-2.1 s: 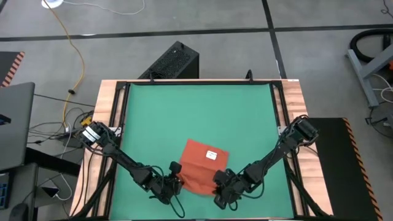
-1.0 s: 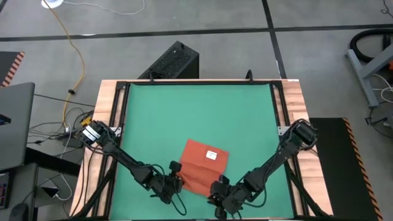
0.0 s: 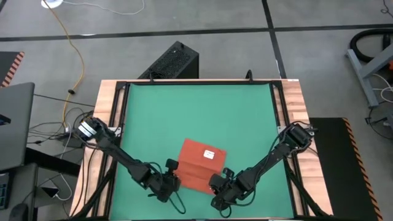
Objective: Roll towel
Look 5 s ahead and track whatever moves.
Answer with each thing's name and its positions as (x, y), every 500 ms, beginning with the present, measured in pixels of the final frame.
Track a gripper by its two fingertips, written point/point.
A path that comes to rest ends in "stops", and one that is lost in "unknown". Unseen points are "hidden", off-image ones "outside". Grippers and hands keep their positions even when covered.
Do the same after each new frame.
orange towel with white label: (200, 167) (200, 167) (200, 167) (198, 164) (196, 162) (194, 157) (191, 152) stops
robot's left gripper: (180, 182)/(180, 182) (190, 171)/(190, 171) (191, 150)/(191, 150) (180, 148)/(180, 148) (179, 148)/(179, 148) (177, 142)/(177, 142) (170, 132)/(170, 132) (178, 159)/(178, 159) (180, 170)/(180, 170) (180, 167)/(180, 167) (179, 167)/(179, 167)
robot's right gripper: (213, 192)/(213, 190) (214, 190)/(215, 188) (215, 191)/(216, 190) (212, 184)/(212, 182) (209, 179)/(210, 177) (209, 178)/(210, 176) (204, 170)/(204, 168) (201, 173)/(201, 172) (211, 171)/(211, 171) (212, 168)/(212, 167) (203, 176)/(203, 171)

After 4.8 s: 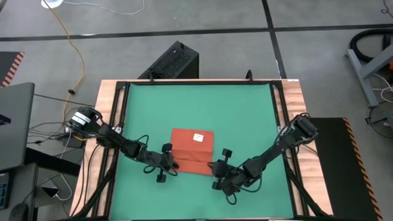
robot's left gripper: (179, 167)/(179, 167) (178, 167)/(178, 167) (178, 166)/(178, 166) (177, 168)/(177, 168) (177, 174)/(177, 174) (178, 167)/(178, 167) (175, 170)/(175, 170) (173, 173)/(173, 173) (172, 177)/(172, 177) (174, 166)/(174, 166) (175, 163)/(175, 163)
robot's right gripper: (208, 165)/(209, 164) (202, 178)/(203, 167) (202, 179)/(202, 168) (206, 173)/(208, 164) (207, 170)/(208, 167) (206, 175)/(206, 173) (205, 179)/(205, 177) (206, 174)/(207, 173) (209, 168)/(209, 167) (207, 162)/(207, 162) (207, 157)/(207, 156)

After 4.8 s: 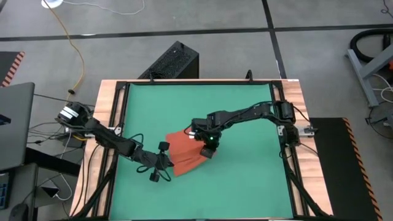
robot's left gripper: (174, 165)/(174, 165) (177, 164)/(177, 164) (176, 164)/(176, 164) (177, 164)/(177, 164) (177, 164)/(177, 164) (174, 163)/(174, 163) (172, 162)/(172, 162) (179, 164)/(179, 164) (177, 160)/(177, 160) (174, 156)/(174, 156) (173, 157)/(173, 157)
robot's right gripper: (207, 157)/(207, 157) (207, 154)/(207, 154) (207, 148)/(208, 147) (205, 146)/(205, 145) (204, 147)/(205, 146) (204, 146)/(204, 146) (201, 147)/(201, 146) (201, 147)/(201, 146) (201, 146)/(201, 145) (201, 146)/(202, 144) (203, 138)/(205, 134)

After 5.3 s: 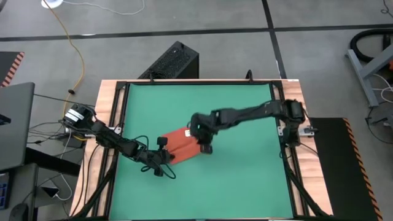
robot's right gripper: (196, 143)/(196, 138) (201, 144)/(201, 140) (204, 147)/(204, 143) (204, 148)/(205, 143) (202, 149)/(203, 145) (200, 155)/(200, 149) (199, 155)/(200, 149) (204, 162)/(204, 150) (202, 161)/(202, 149) (207, 156)/(208, 146) (209, 153)/(210, 146)

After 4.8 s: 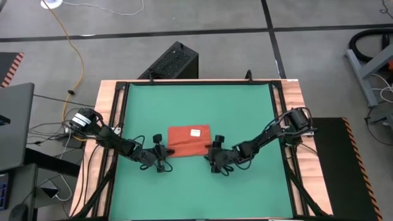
orange towel with white label: (189, 141) (189, 144) (189, 144) (191, 145) (194, 146) (196, 148) (197, 148) (197, 148) (198, 147) (201, 146) (202, 145)
robot's left gripper: (173, 152)/(173, 152) (174, 157)/(174, 157) (177, 154)/(177, 154) (176, 156)/(176, 156) (176, 162)/(176, 162) (178, 161)/(178, 161) (182, 150)/(182, 150) (182, 145)/(182, 145) (186, 147)/(186, 147) (182, 150)/(182, 150) (182, 151)/(182, 151)
robot's right gripper: (208, 155)/(210, 145) (210, 152)/(210, 150) (209, 156)/(209, 155) (210, 161)/(210, 161) (210, 157)/(211, 157) (214, 153)/(214, 153) (215, 153)/(215, 152) (215, 152)/(215, 151) (215, 154)/(215, 154) (218, 148)/(218, 148) (217, 141)/(217, 141)

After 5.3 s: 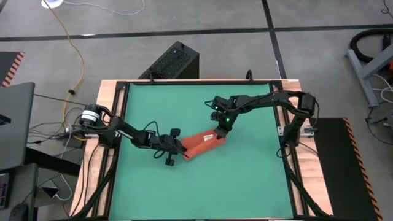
orange towel with white label: (202, 144) (200, 142) (199, 141) (195, 142) (191, 144) (191, 145) stops
robot's left gripper: (183, 152)/(183, 152) (183, 155)/(183, 155) (183, 155)/(183, 155) (181, 159)/(181, 159) (178, 150)/(178, 150) (180, 155)/(180, 155) (181, 143)/(181, 143) (182, 154)/(182, 154) (184, 157)/(184, 157) (184, 157)/(184, 157) (177, 154)/(177, 154)
robot's right gripper: (216, 139)/(216, 139) (215, 134)/(215, 134) (211, 131)/(211, 131) (210, 136)/(210, 136) (204, 138)/(204, 138) (204, 138)/(204, 138) (205, 139)/(205, 139) (205, 143)/(205, 143) (203, 139)/(203, 139) stops

